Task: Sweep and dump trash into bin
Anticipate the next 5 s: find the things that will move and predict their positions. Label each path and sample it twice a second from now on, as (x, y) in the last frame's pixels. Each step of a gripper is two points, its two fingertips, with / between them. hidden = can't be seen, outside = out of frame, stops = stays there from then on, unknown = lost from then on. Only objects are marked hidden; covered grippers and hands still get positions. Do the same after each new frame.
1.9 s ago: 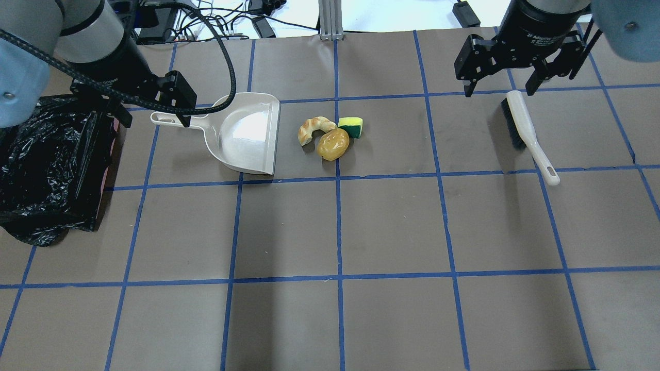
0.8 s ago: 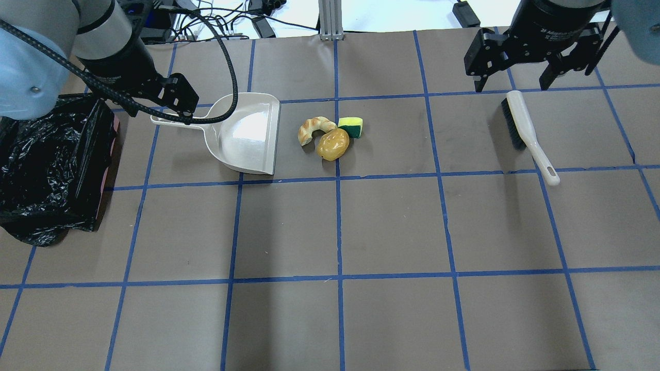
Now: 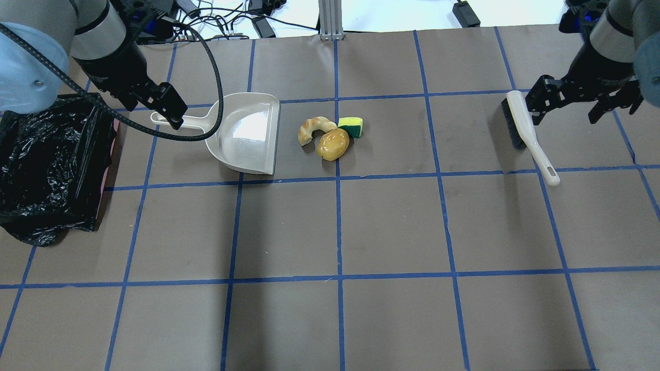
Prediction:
white hand brush with black bristles: (527, 133) (527, 133) (527, 133) (527, 133) (527, 133) (527, 133) (527, 133) (526, 133) (525, 131) (519, 125) (492, 122)
robot's left gripper: (137, 110)/(179, 126) (135, 102)/(162, 127) (158, 91)/(167, 123) (170, 97)/(167, 129) (164, 109)/(159, 139) (167, 112)/(163, 141) (171, 116)/(167, 141) (173, 125)/(171, 136) (179, 122)/(177, 133) stops
robot's right gripper: (536, 120)/(588, 119) (547, 136)/(594, 135) (537, 146)/(580, 144) (530, 155)/(568, 152) (526, 163)/(561, 160) (525, 172)/(558, 169) (527, 170)/(558, 168) (532, 171)/(551, 169) (535, 169)/(546, 169) (528, 161)/(539, 161) (486, 155)/(497, 155)

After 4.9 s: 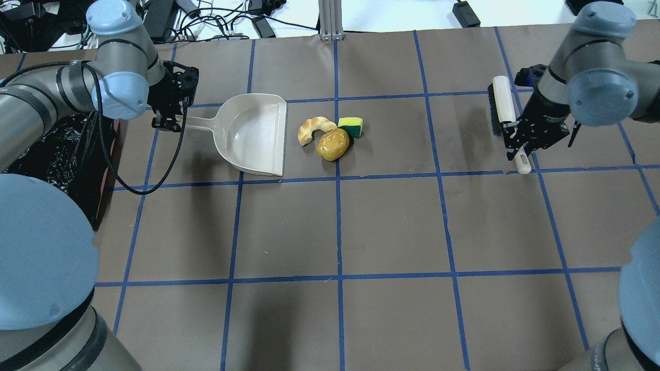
white hand brush with black bristles: (507, 121) (455, 125) (411, 131) (386, 142) (364, 149) (340, 148) (316, 146) (289, 142) (270, 142) (256, 142) (249, 138)
croissant: (315, 128) (315, 128) (315, 128) (315, 128) (314, 128) (301, 126) (281, 124) (259, 122) (249, 121) (242, 120) hidden
golden-brown potato: (333, 144) (333, 144) (333, 144) (333, 144) (333, 144) (325, 142) (308, 140) (282, 138) (261, 135) (246, 134) hidden
yellow and green sponge: (351, 127) (351, 127) (351, 127) (351, 127) (349, 126) (333, 125) hidden hidden hidden hidden hidden
robot's right gripper: (502, 156)/(513, 157) (445, 158)/(456, 158) (400, 172)/(411, 173) (376, 184)/(386, 186) (360, 192)/(370, 193) (335, 188)/(346, 190) (307, 186)/(318, 189) (282, 181)/(292, 184) (259, 179)/(269, 183) (240, 181)/(250, 185) (229, 173)/(239, 177)

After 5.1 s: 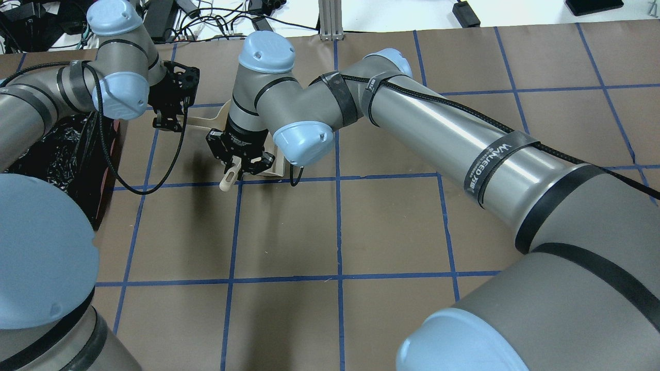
white dustpan: (245, 133) (245, 133) (245, 132) (240, 123) (226, 112) (162, 95) (81, 116) (13, 143) (0, 156) (0, 159) (0, 151)
white hand brush with black bristles: (247, 136) (241, 125) (257, 112) (332, 97) (417, 90) (504, 105) (522, 116) (527, 120) (527, 123) stops
croissant: hidden hidden hidden (242, 108) (227, 99) (168, 82) (89, 101) (21, 122) (7, 133) (2, 141) (15, 135)
golden-brown potato: hidden (249, 137) (248, 137) (244, 128) (229, 118) (167, 103) (81, 126) (9, 151) (0, 158) hidden hidden
yellow and green sponge: hidden (271, 130) (275, 129) (271, 121) (255, 110) (195, 92) (116, 113) (43, 141) (18, 156) (1, 165) hidden
robot's left gripper: (182, 122)/(180, 132) (182, 122)/(180, 132) (182, 121)/(180, 131) (179, 116)/(177, 126) (156, 108)/(154, 119) (95, 97)/(93, 108) outside outside outside outside outside
robot's right gripper: (226, 170)/(236, 176) (208, 161)/(219, 168) (232, 152)/(243, 158) (324, 136)/(335, 140) (434, 132)/(446, 134) (503, 142)/(515, 142) (529, 155)/(540, 155) (533, 156)/(544, 156) (533, 159)/(543, 159) stops

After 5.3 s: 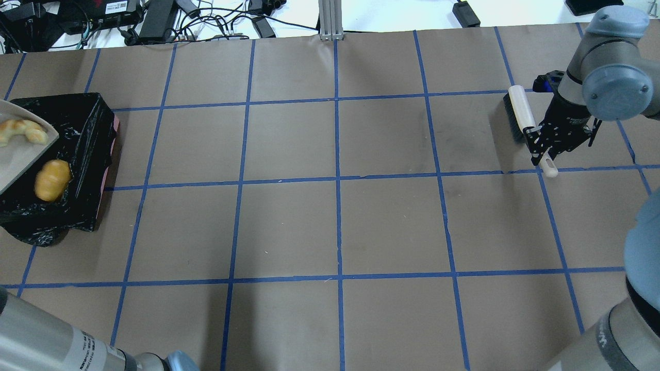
white dustpan: (0, 147) (0, 146) (0, 139) (0, 132) (67, 123) (138, 114) (190, 111) (218, 116) (227, 123) (229, 129) (230, 132)
croissant: (23, 131) (36, 141) hidden hidden hidden hidden hidden hidden hidden hidden hidden
robot's left gripper: outside outside outside outside outside (66, 69)/(57, 80) (132, 90)/(127, 101) (155, 105)/(152, 115) (165, 115)/(163, 125) (167, 115)/(164, 129) (159, 93)/(155, 113)
robot's right gripper: (535, 163)/(546, 162) (533, 162)/(560, 161) (538, 152)/(579, 148) (547, 125)/(593, 121) (516, 109)/(568, 103) (484, 125)/(537, 119) (468, 129)/(521, 124) (455, 136)/(507, 131) stops

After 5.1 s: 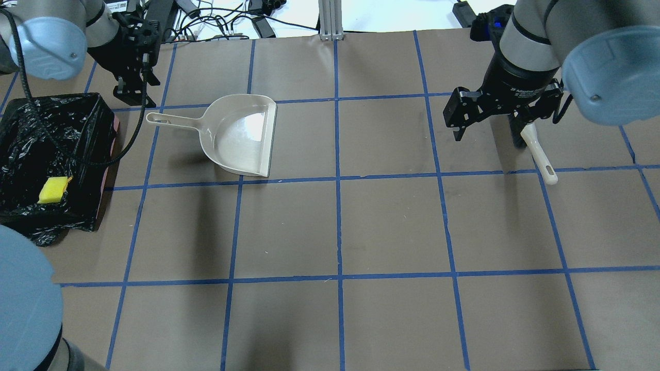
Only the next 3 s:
robot's left gripper: (157, 88)/(153, 109) (132, 77)/(130, 100) (124, 80)/(130, 101) (161, 84)/(178, 104) (156, 84)/(193, 98) (143, 101)/(192, 102) (138, 105)/(188, 105)

